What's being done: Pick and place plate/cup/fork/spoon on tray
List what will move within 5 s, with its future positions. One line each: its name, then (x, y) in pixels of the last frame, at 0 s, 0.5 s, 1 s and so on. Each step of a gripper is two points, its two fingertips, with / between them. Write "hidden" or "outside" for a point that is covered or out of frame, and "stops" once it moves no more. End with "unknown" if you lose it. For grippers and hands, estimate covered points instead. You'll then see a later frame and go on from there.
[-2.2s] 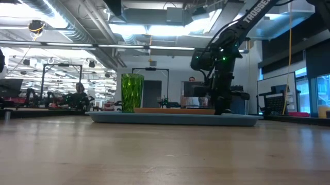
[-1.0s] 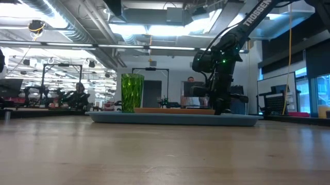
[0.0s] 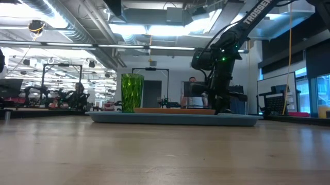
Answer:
robot's left gripper: (119, 16)/(120, 15) (119, 16)/(120, 15) (119, 16)/(120, 15) (119, 15)/(120, 14) (118, 8)/(119, 7) (116, 2)/(116, 1) outside stops
robot's right gripper: (211, 117)/(213, 118) (212, 117)/(214, 118) (216, 111)/(219, 111) (245, 70)/(247, 71) outside outside outside outside outside outside outside

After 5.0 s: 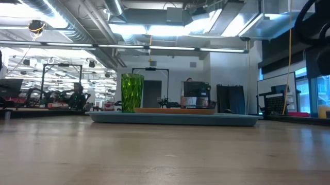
metal spoon: hidden hidden hidden hidden hidden (311, 108) (275, 98) (236, 100) (226, 102) (224, 107) (224, 109)
robot's right gripper: outside outside outside outside outside outside (265, 97)/(266, 97) (230, 99)/(230, 99) (222, 99)/(223, 99) (220, 110)/(220, 110) (221, 113)/(221, 113)

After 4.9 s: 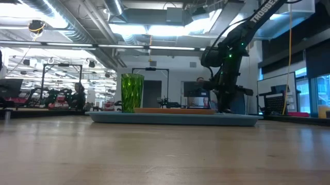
robot's left gripper: outside outside outside outside outside outside outside (103, 24)/(103, 24) (108, 72)/(108, 72) (112, 101)/(112, 101) (108, 113)/(108, 113)
robot's right gripper: (221, 112)/(221, 112) (221, 118)/(222, 118) (221, 117)/(221, 118) (221, 117)/(221, 117) (225, 118)/(226, 118) (223, 118)/(227, 119) (223, 99)/(227, 100) (232, 78)/(232, 78) (239, 93)/(239, 93) (243, 112)/(243, 112) (249, 118)/(249, 118)

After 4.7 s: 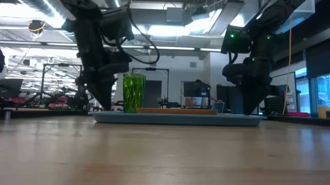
blue-gray tray: (177, 119) (177, 119) (175, 119) (175, 120) (175, 121) (177, 122) (177, 124) (174, 125) stops
green textured cup: (134, 94) (134, 94) (130, 94) (128, 94) (126, 92) (123, 91) (120, 90) (116, 89) stops
robot's left gripper: (110, 108)/(110, 108) (105, 116)/(105, 116) (101, 116)/(101, 116) (96, 117)/(96, 117) (86, 118)/(86, 118) (72, 119)/(72, 119) (55, 120)/(55, 120) (33, 120)/(33, 120) (34, 120)/(34, 120) (64, 83)/(64, 83) outside
robot's right gripper: (246, 114)/(246, 114) (250, 118)/(250, 118) (252, 118)/(252, 118) (257, 119)/(257, 119) (269, 119)/(269, 119) (287, 120)/(287, 120) (299, 123)/(299, 123) (306, 134)/(306, 134) (297, 124)/(297, 124) (265, 70)/(265, 70) outside

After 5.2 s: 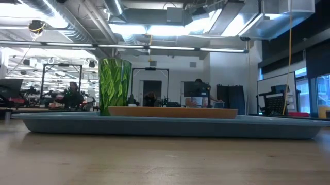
robot's left gripper: outside outside outside outside outside (71, 2)/(71, 2) (72, 23)/(72, 23) (69, 30)/(69, 30) stops
robot's right gripper: outside outside outside outside outside (282, 4)/(282, 4) (279, 21)/(279, 21) (279, 32)/(278, 32) stops

